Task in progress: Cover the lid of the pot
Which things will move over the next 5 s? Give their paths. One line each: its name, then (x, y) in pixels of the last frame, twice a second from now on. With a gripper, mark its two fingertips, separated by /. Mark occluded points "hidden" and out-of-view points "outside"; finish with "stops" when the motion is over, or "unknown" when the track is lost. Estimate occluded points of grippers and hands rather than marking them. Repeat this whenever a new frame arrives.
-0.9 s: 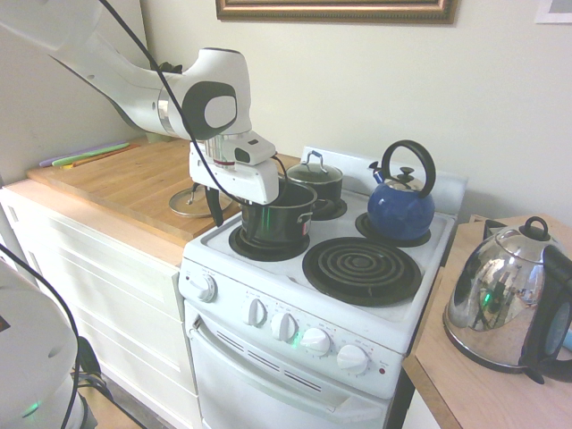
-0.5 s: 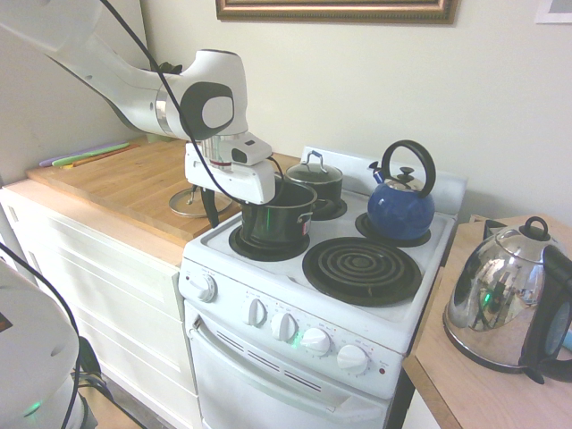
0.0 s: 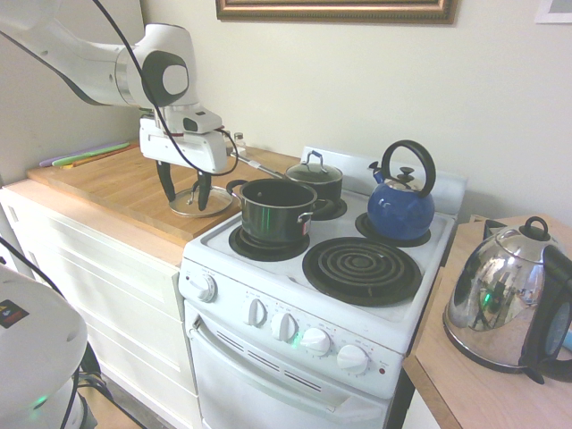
glass pot lid: (200, 200) (200, 200) (200, 200) (200, 200) (200, 197) (203, 176) (205, 154) (217, 140) (267, 158) (282, 175) (280, 183)
robot gripper: (172, 200)/(202, 210) (168, 186)/(195, 194) (185, 183)/(211, 190) (190, 185)/(211, 191) (196, 185)/(209, 189) (199, 164)/(210, 167) (202, 143)/(210, 145) (214, 129)/(221, 131) (265, 147)/(273, 149) (280, 164)/(288, 167) (278, 174)/(286, 176)

